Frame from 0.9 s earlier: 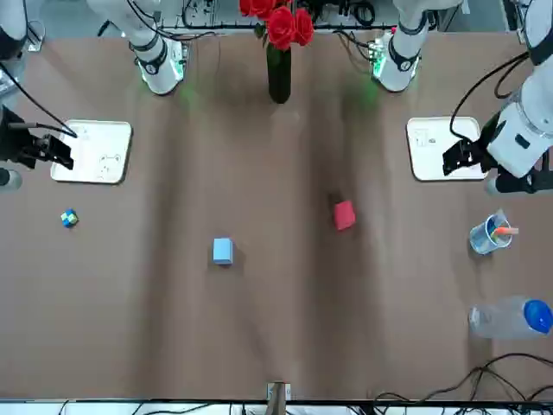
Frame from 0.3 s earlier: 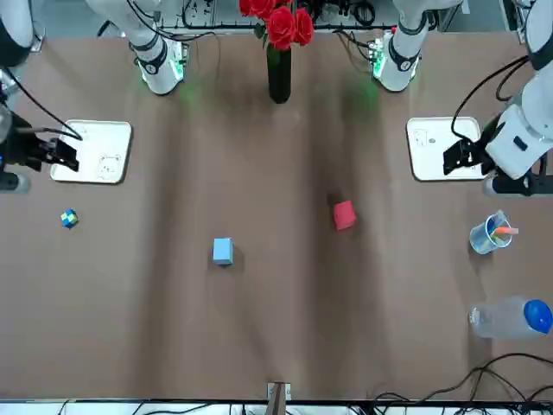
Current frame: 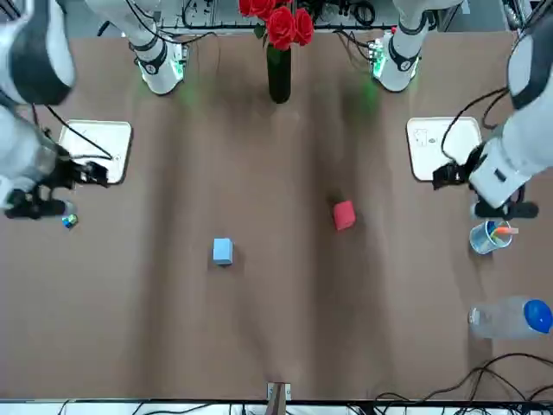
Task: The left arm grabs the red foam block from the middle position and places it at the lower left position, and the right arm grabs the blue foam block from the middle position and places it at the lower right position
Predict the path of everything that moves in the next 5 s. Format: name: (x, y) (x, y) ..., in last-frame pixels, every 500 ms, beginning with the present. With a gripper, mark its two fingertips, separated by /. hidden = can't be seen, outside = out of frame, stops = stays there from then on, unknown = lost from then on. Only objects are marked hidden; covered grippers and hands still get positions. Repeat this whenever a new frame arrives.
blue foam block: (223, 251) (223, 251) (223, 251) (223, 254) (225, 255) (224, 255) (200, 258) (126, 241) (54, 235) (18, 219) (9, 195)
red foam block: (344, 215) (344, 215) (344, 215) (344, 215) (344, 215) (344, 215) (344, 215) hidden hidden hidden (423, 200)
left gripper: (106, 183)/(71, 187) (182, 234)/(152, 236) (217, 246)/(193, 251) (235, 250)/(211, 255) (239, 252)/(214, 257) (234, 251)/(215, 257) (210, 257)/(189, 260) (138, 247)/(115, 244) (66, 238)/(42, 235) (28, 216)/(3, 223) (15, 190)/(0, 198)
right gripper: (435, 187)/(468, 186) (390, 220)/(417, 220) (349, 226)/(370, 222) (332, 220)/(356, 216) (332, 221)/(356, 214) (333, 221)/(355, 214) (334, 220)/(353, 214) (329, 216)/(348, 211) (329, 215)/(348, 211) (353, 211)/(372, 206) (412, 195)/(434, 201)

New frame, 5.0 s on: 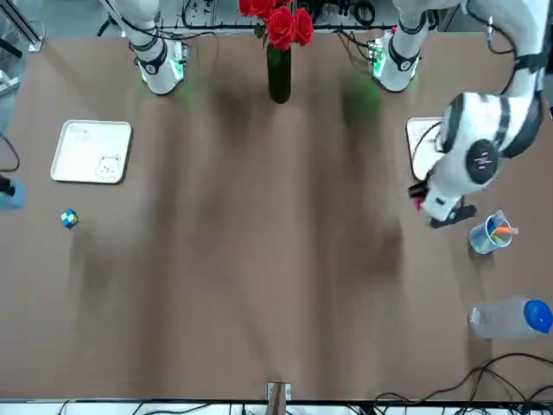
blue foam block: (9, 195) (35, 177) (57, 161) (60, 156) (67, 154) stops
red foam block: (423, 200) (459, 178) (487, 160) (480, 159) (473, 159) (473, 158) (473, 157) (473, 157) (473, 157) (473, 157) hidden
left gripper: (15, 190)/(0, 198) (41, 171)/(24, 178) (63, 155)/(45, 160) (66, 149)/(48, 154) (70, 145)/(51, 152) (61, 147)/(39, 157) (29, 167)/(7, 174) (36, 197)/(2, 208) (48, 200)/(8, 207) (55, 194)/(15, 199) (56, 184)/(15, 190)
right gripper: (412, 195)/(434, 201) (450, 171)/(468, 181) (478, 152)/(495, 166) (472, 152)/(489, 165) (467, 152)/(485, 164) (473, 151)/(492, 164) (494, 161)/(524, 164) (475, 181)/(510, 177) (459, 177)/(498, 174) (455, 169)/(495, 168) (456, 174)/(496, 172)

